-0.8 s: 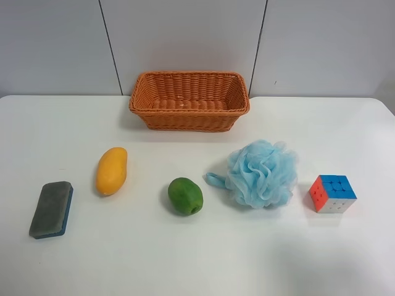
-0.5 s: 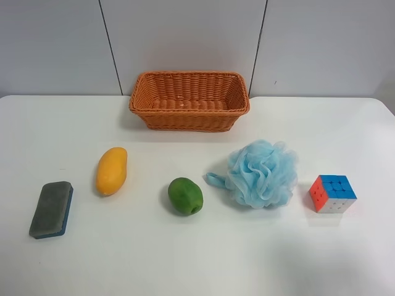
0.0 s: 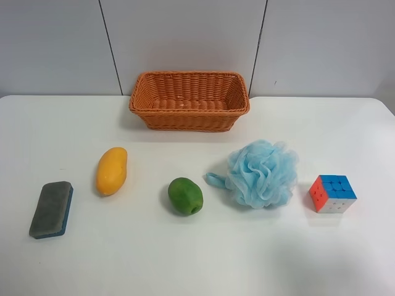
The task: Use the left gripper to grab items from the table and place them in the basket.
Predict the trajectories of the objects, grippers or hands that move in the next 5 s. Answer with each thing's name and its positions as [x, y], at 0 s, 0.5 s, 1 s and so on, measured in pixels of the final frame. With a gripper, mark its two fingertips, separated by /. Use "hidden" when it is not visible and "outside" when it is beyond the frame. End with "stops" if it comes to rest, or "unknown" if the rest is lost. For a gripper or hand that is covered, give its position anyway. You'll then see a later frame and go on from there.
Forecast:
yellow mango: [112, 171] [112, 171] [112, 171] [112, 171] [112, 171] [112, 171] [112, 171] [109, 170] [105, 152] [107, 104] [127, 73]
black left gripper: outside outside outside outside [57, 168]/[110, 165] [72, 178]/[122, 174] [86, 187]/[133, 182] [89, 186]/[128, 182] [87, 169]/[122, 166] [88, 121]/[125, 119] [110, 90]/[144, 88]

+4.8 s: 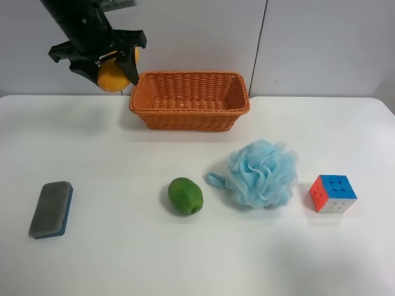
yellow mango: [118, 68] [141, 80] [164, 92] [172, 99] [176, 102] stops
black left gripper: [100, 86]/[136, 84] [126, 95]/[157, 92] [152, 103]/[179, 100] [155, 105]/[188, 99] [147, 89]/[187, 80] [111, 95]/[153, 87] [60, 124]/[103, 119] [10, 153]/[53, 150] outside outside outside

